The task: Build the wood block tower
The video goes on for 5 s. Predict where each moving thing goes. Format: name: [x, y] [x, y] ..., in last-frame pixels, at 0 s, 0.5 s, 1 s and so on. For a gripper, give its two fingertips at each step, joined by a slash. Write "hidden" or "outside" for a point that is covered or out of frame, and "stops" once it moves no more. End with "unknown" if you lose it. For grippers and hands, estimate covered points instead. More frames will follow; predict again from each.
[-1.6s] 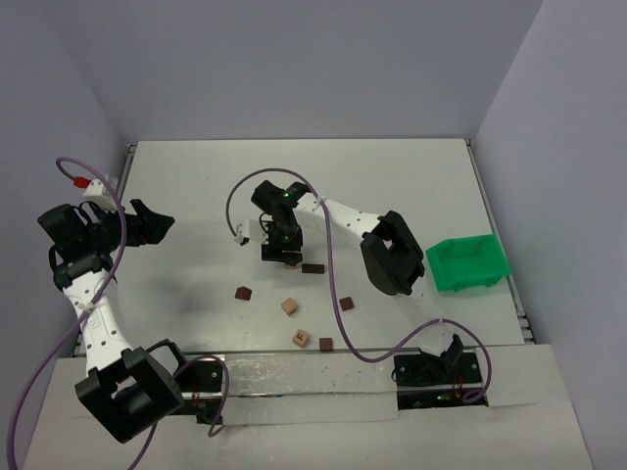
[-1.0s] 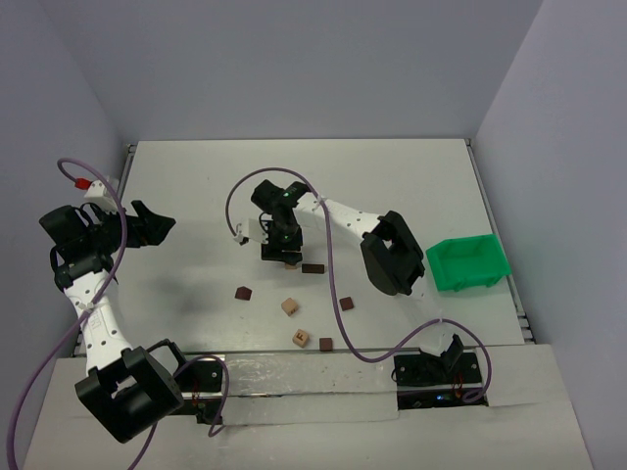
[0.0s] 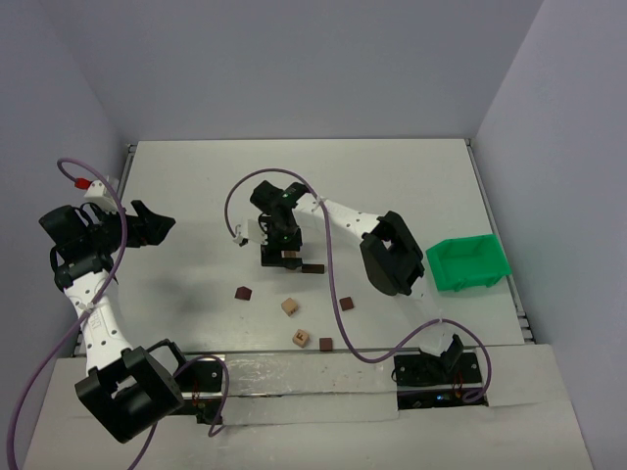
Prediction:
robot's right gripper: [292, 269]/[290, 241] [294, 269]/[292, 241] [325, 260]/[325, 227] [316, 313]/[308, 289] [301, 346]/[301, 330] [290, 351]/[296, 328] [288, 345]/[295, 326] [294, 343]/[305, 313] [303, 348]/[304, 317] [304, 344]/[298, 318] [306, 348]/[298, 328]

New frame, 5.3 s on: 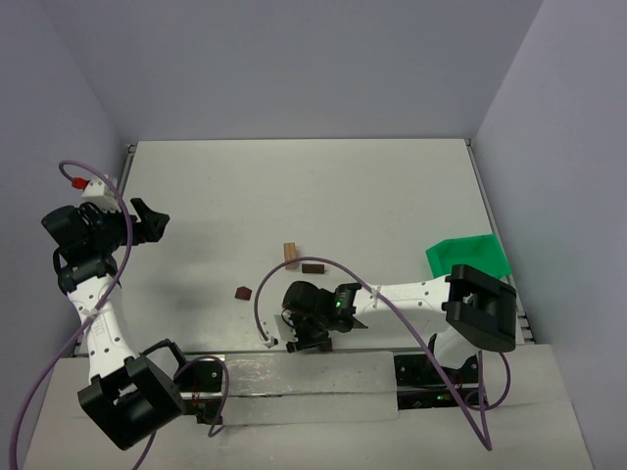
plain light wood cube: hidden [289, 306] [288, 306] [283, 301] hidden hidden hidden [279, 297] stops
robot's left gripper: [137, 216]/[167, 215] [137, 216]/[167, 215] [137, 216]/[168, 215] [138, 216]/[168, 215] [139, 216]/[169, 215] [139, 216]/[169, 215] [139, 216]/[169, 215] [139, 213]/[169, 212] [232, 240]/[258, 253] [258, 277]/[282, 294] [269, 280]/[295, 298]
robot's right gripper: [304, 346]/[300, 335] [301, 317]/[306, 308] [297, 316]/[304, 309] [290, 309]/[298, 302] [287, 309]/[295, 301] [286, 309]/[294, 301] [279, 317]/[300, 294] [255, 278]/[280, 251] [353, 195]/[386, 185] [362, 208]/[395, 201] [360, 212]/[393, 205]

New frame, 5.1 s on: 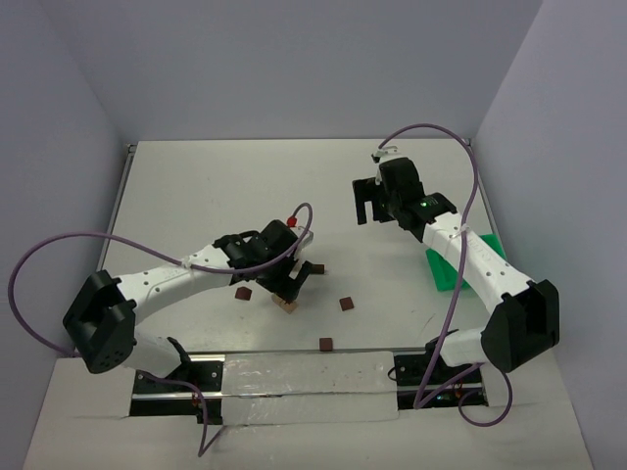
light wood cube with letter: [288, 305] [288, 305] [288, 305] [288, 305] [288, 305] [288, 305] [291, 280] hidden hidden hidden hidden
robot's left gripper: [269, 278]/[295, 296] [274, 281]/[300, 299] [274, 286]/[299, 304] [274, 289]/[298, 307] [274, 293]/[296, 309] [276, 294]/[294, 307] [278, 276]/[291, 294] [280, 211]/[287, 232] [283, 225]/[286, 243] [290, 234]/[291, 253] [287, 238]/[289, 256]
robot's right gripper: [360, 212]/[393, 205] [360, 212]/[392, 206] [361, 212]/[393, 207] [361, 211]/[394, 206] [363, 212]/[395, 207] [362, 212]/[395, 207] [362, 212]/[394, 207] [359, 214]/[389, 205] [383, 207]/[413, 201] [377, 209]/[405, 203] [375, 211]/[403, 205]

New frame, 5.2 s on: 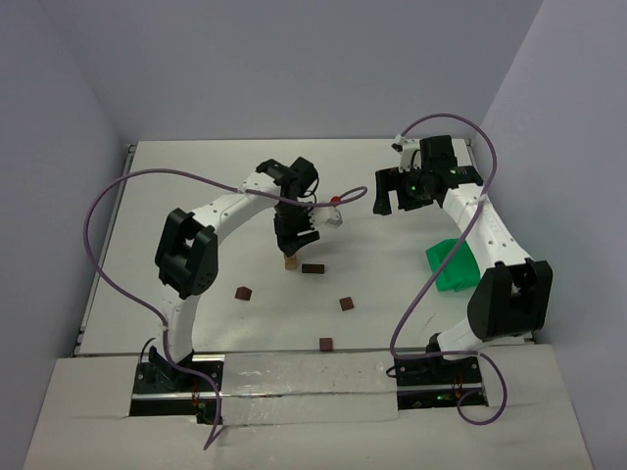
robot's left gripper: [288, 237]/[290, 255] [289, 239]/[292, 257] [287, 240]/[290, 259] [288, 240]/[291, 258] [287, 235]/[292, 262] [288, 208]/[295, 238] [214, 189]/[242, 211] [195, 205]/[223, 218] [202, 206]/[228, 219] stops
robot's right gripper: [375, 210]/[402, 204] [374, 211]/[402, 205] [374, 211]/[401, 205] [373, 212]/[400, 206] [373, 212]/[400, 206] [370, 213]/[397, 206] [342, 232]/[364, 219] [325, 264]/[330, 256] [318, 274]/[322, 261] [314, 273]/[317, 261] [313, 270]/[315, 260]

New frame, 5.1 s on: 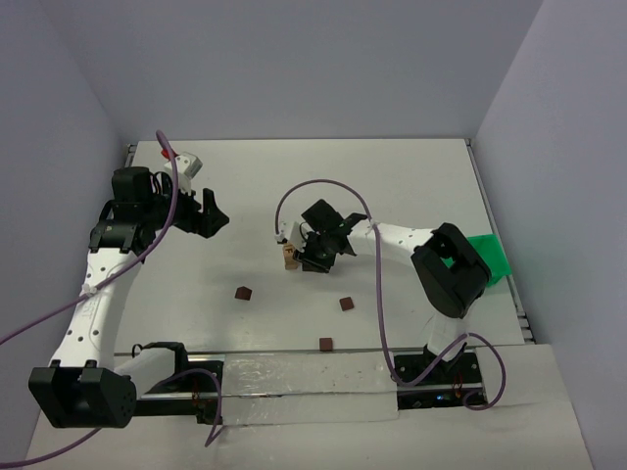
long dark brown wood block: [312, 268] [319, 265] [327, 243] [317, 219] [304, 226] [299, 228] [299, 229] [299, 231] [298, 231] [297, 232] [291, 234]
robot's left gripper: [202, 205]/[228, 217] [201, 205]/[227, 217] [233, 202]/[255, 220] [281, 214]/[296, 241] [292, 209]/[305, 239] [297, 215]/[307, 237] [297, 216]/[307, 239] [298, 214]/[308, 241] [299, 216]/[308, 239] [299, 218]/[306, 240] [287, 214]/[293, 236]
robot's right gripper: [313, 270]/[315, 262] [321, 274]/[322, 270] [335, 219]/[338, 217] [316, 220]/[318, 221] [301, 229]/[302, 230] [299, 227]/[300, 228] [299, 228]/[300, 230] [299, 232]/[301, 233] [299, 232]/[301, 233] [297, 232]/[301, 235] [306, 216]/[318, 226]

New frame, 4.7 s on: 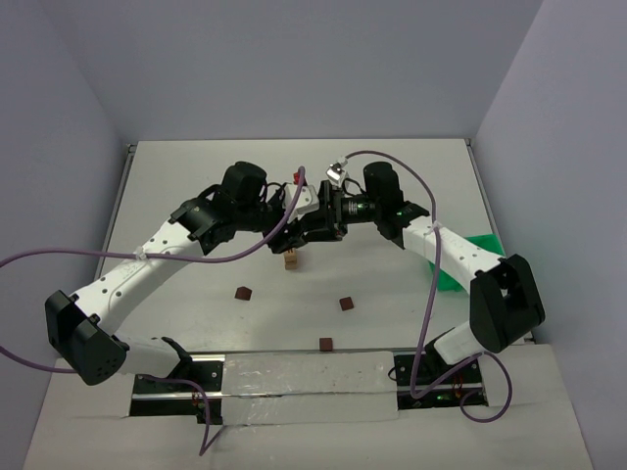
long dark brown wood block: [296, 233] [288, 234] [288, 238] [289, 243] stops
robot's left gripper: [297, 220]/[304, 242] [291, 216]/[294, 237] [290, 229]/[292, 249] stops
robot's right gripper: [293, 230]/[303, 238] [320, 201]/[335, 210] [348, 196]/[367, 199] stops

